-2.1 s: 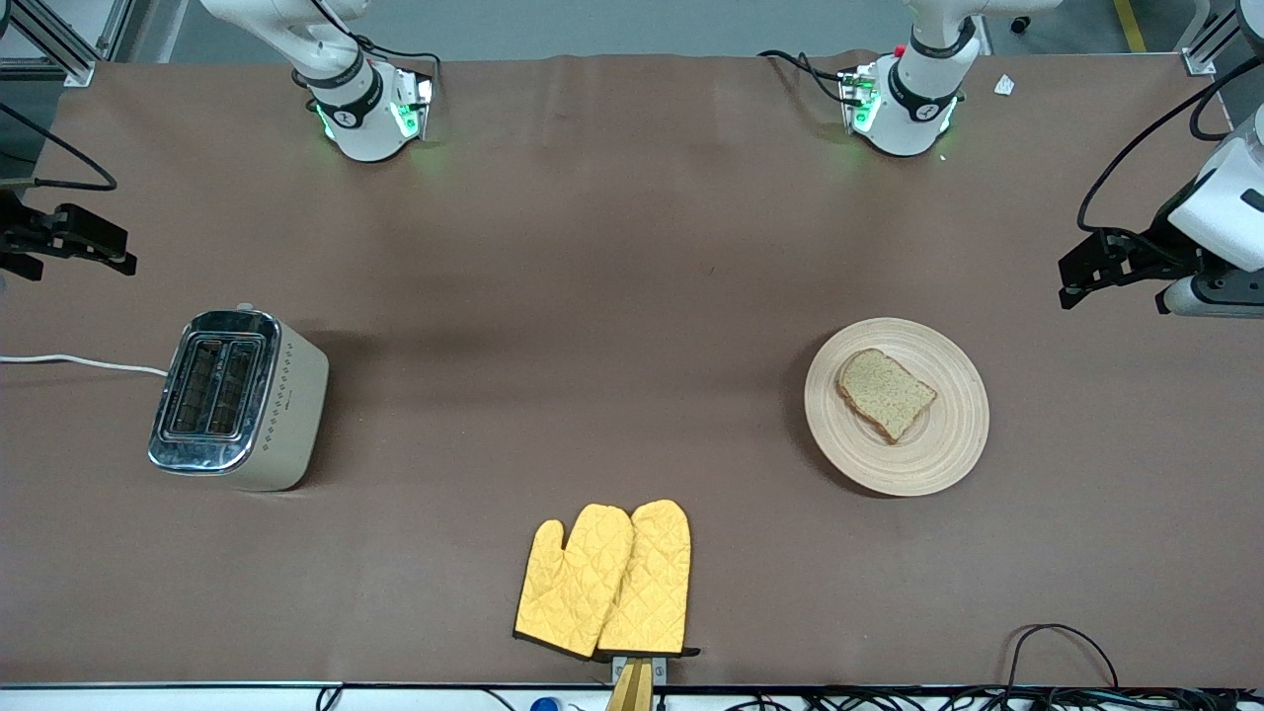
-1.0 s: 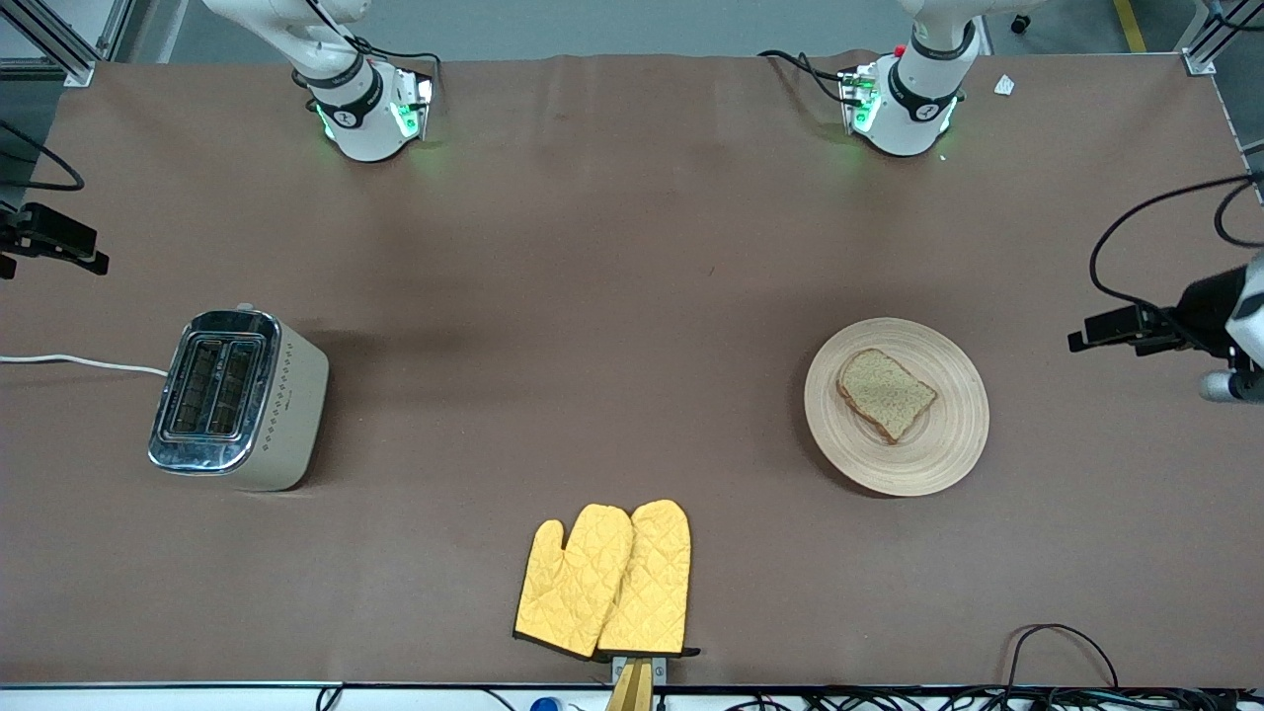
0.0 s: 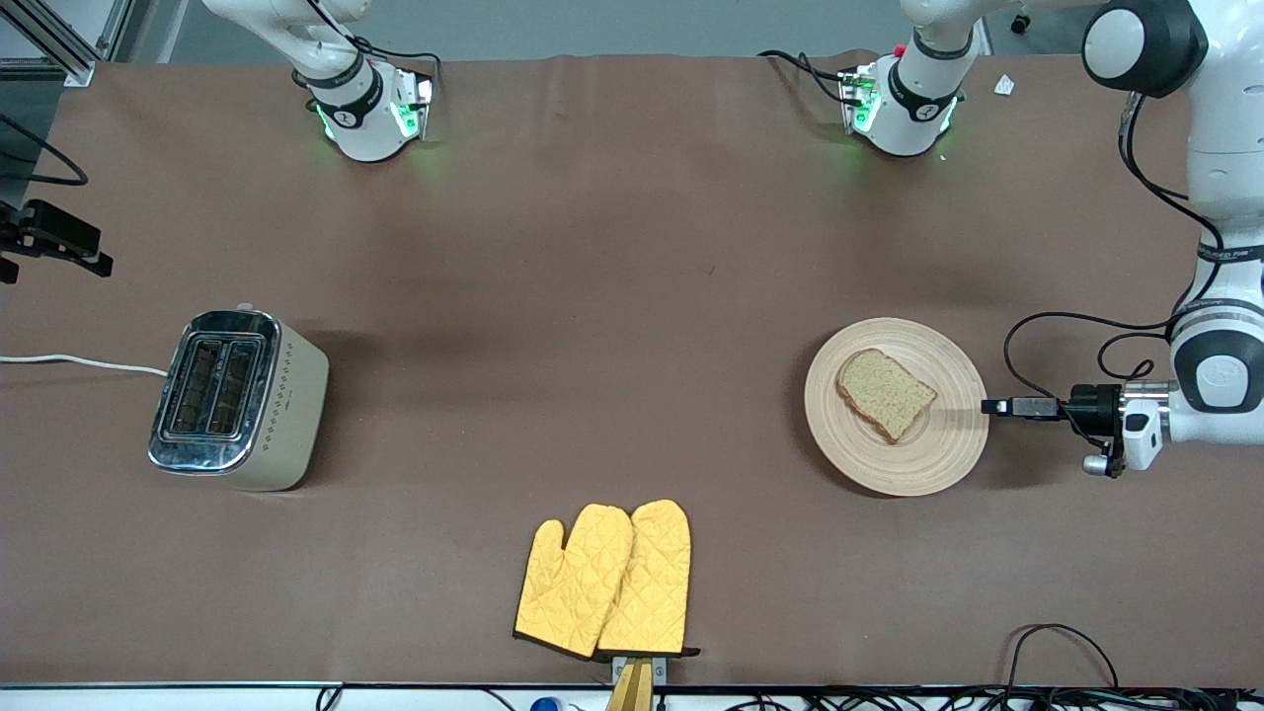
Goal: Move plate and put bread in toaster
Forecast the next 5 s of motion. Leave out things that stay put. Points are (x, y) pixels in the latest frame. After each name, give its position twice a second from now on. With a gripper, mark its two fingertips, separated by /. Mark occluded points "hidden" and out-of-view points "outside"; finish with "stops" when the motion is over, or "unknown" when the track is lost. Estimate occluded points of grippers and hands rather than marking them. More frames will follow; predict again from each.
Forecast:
round wooden plate: (897, 407) (895, 407) (892, 407) (863, 405) (790, 399) (707, 398) (601, 407) (542, 413) (524, 416) stops
slice of bread: (885, 395) (884, 395) (881, 396) (850, 394) (779, 388) (697, 386) (593, 396) (534, 403) (516, 406) stops
robot's left gripper: (983, 407)/(997, 409) (969, 411)/(979, 414) (967, 413)/(970, 414) (967, 419)/(968, 420) (892, 425)/(894, 426) (775, 410)/(777, 412) (668, 416)/(670, 417) (606, 415)/(608, 416) (598, 413)/(601, 414) (602, 426)/(617, 431) (701, 460)/(733, 468)
robot's right gripper: (19, 275)/(107, 269) (21, 276)/(109, 269) (24, 276)/(112, 269) (25, 276)/(113, 269) (25, 276)/(113, 269) (22, 277)/(111, 268) (20, 277)/(109, 268) (19, 278)/(107, 268) (22, 280)/(110, 271) (25, 280)/(112, 271) (112, 275)/(189, 278)

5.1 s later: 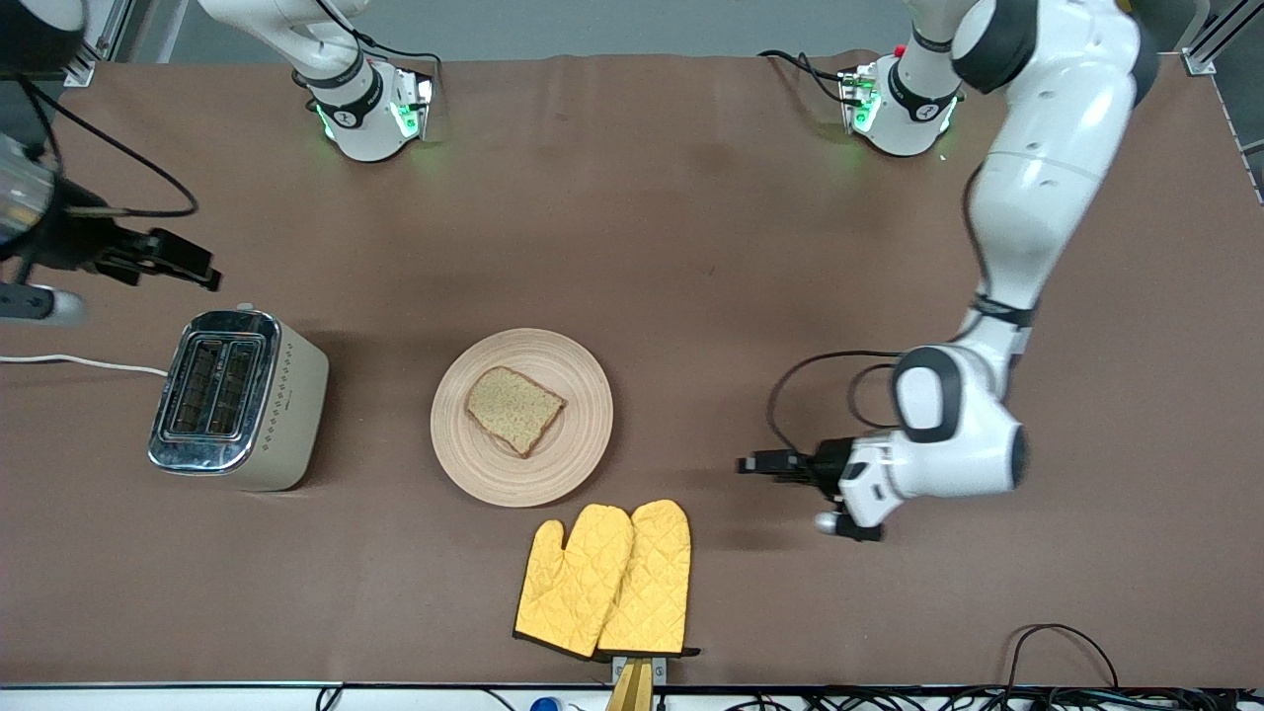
robot's left gripper: (738, 465)/(772, 474) (880, 460)/(934, 479) (978, 415)/(1053, 430) (1053, 360)/(1133, 364) (1050, 328)/(1132, 331) (1040, 318)/(1125, 322) (1047, 315)/(1133, 318) (1059, 320)/(1143, 321) (1065, 315)/(1152, 319) (1064, 287)/(1152, 292) (1067, 281)/(1155, 284)
robot's right gripper: (142, 278)/(217, 283) (321, 324)/(382, 339) (417, 340)/(469, 361) (437, 360)/(482, 383) (454, 372)/(485, 390) (474, 375)/(497, 389) (471, 377)/(493, 391) (473, 378)/(492, 390) (478, 383)/(491, 391) (483, 386)/(485, 388) (483, 377)/(484, 378)

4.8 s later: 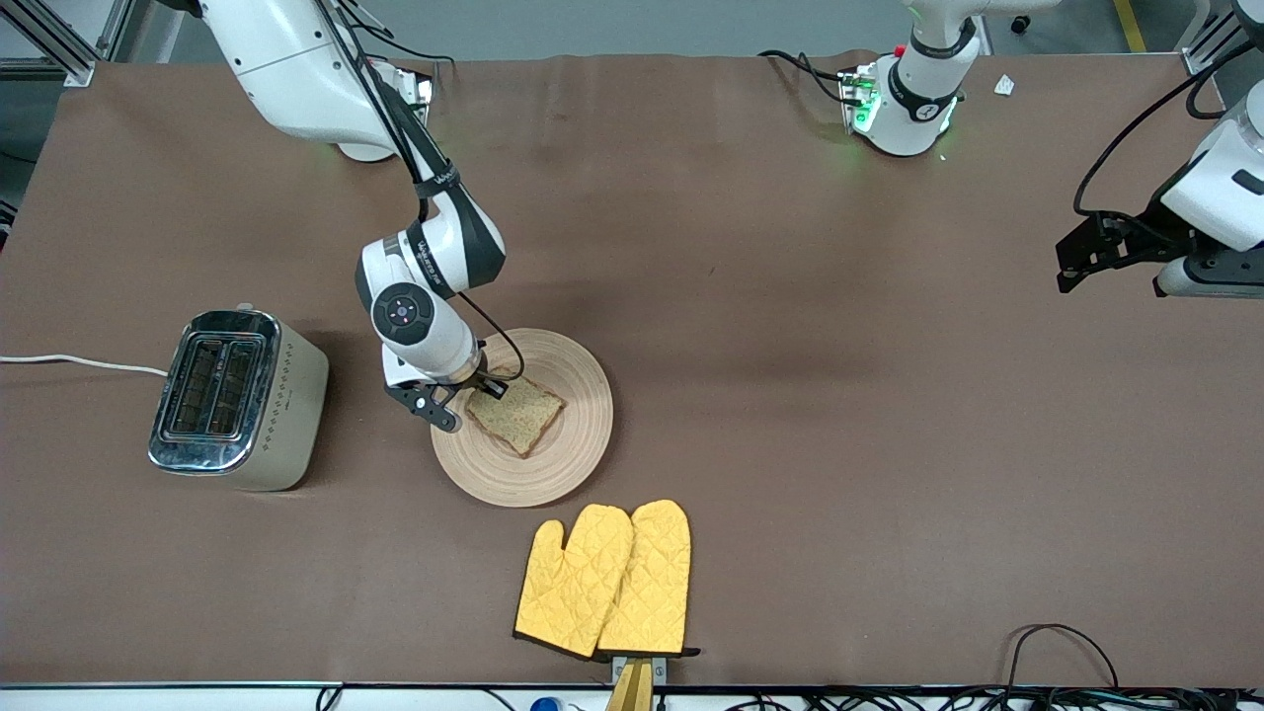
slice of bread: (513, 409) (483, 391) (416, 364) (299, 328) (238, 331) (206, 347) (203, 364) (191, 375) (190, 383) (191, 391) (214, 397)
robot's left gripper: (1065, 286)/(1153, 290) (1080, 281)/(1168, 283) (1086, 279)/(1177, 282) stops
robot's right gripper: (483, 385)/(484, 386) (454, 362)/(455, 363) (375, 329)/(377, 330) (289, 294)/(291, 295) (224, 299)/(226, 299) (183, 318)/(186, 319) (187, 337)/(189, 338) (167, 355)/(170, 355) (166, 365)/(168, 365) (171, 374)/(173, 374) (179, 381)/(204, 382)

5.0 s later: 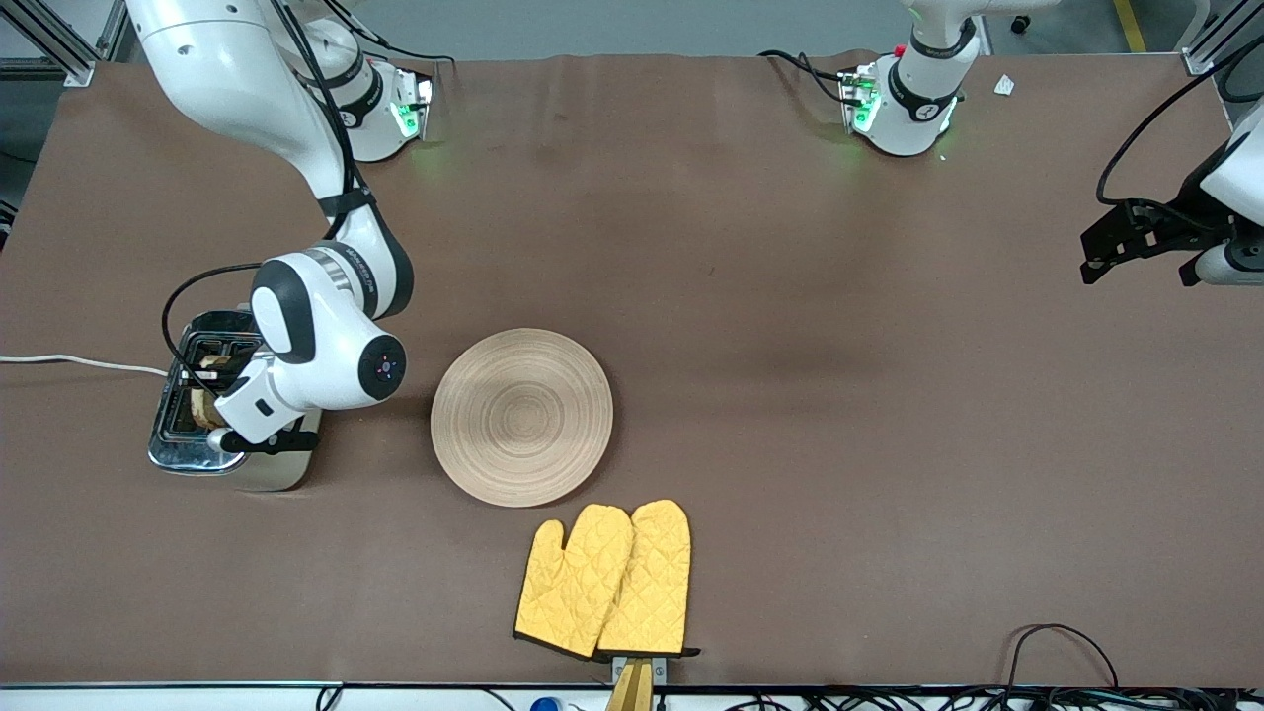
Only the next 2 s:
robot's right gripper: (180, 380)/(201, 382) (180, 377)/(249, 383) (214, 332)/(294, 347) (151, 273)/(241, 287) (30, 281)/(116, 289)

